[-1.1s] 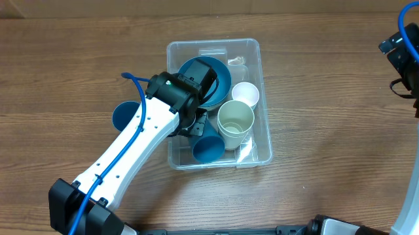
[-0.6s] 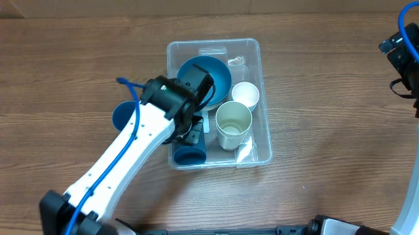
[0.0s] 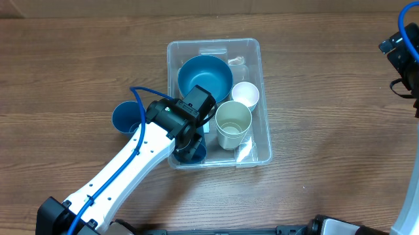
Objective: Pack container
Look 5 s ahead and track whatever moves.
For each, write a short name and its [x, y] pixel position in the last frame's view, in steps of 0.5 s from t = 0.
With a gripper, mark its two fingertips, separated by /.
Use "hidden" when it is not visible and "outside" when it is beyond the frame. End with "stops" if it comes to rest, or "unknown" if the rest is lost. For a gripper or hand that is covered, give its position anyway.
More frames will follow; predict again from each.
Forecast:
blue cup: [191, 144] [190, 124] [189, 112] [189, 112] [189, 112] [189, 112] [192, 111] [196, 110] stops
blue cup: [132, 123] [132, 123] [132, 123] [134, 123] [131, 96] [165, 100] [180, 98] [184, 87] [190, 95] [195, 102] [195, 102]
blue bowl: [205, 80] [205, 80] [205, 80] [205, 80] [205, 80] [205, 80] [210, 80] [217, 79] stops
robot's left gripper: [172, 141]/[182, 147] [166, 114]/[182, 121] [127, 84]/[162, 87] [103, 130]/[127, 119] [117, 122]/[117, 121] [154, 97]/[154, 97] [162, 95]/[167, 95] [169, 90]/[171, 90] [173, 85]/[174, 85] [115, 65]/[157, 61] [35, 78]/[77, 53]

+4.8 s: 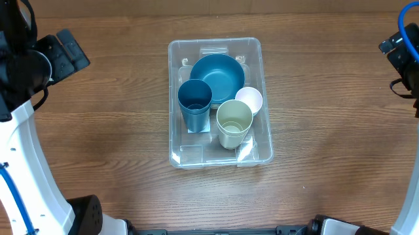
robot's left gripper: [35, 78]/[77, 53] [35, 78]/[77, 53] [35, 78]/[77, 53] [35, 78]/[78, 53] [35, 78]/[77, 53] [35, 78]/[77, 53] [33, 62]/[76, 40] [78, 121]/[119, 116] [108, 147]/[143, 147] stops
robot's right gripper: [398, 40]/outside [398, 40]/outside [411, 75]/outside [335, 140]/[370, 154] [314, 149]/[345, 161] stops

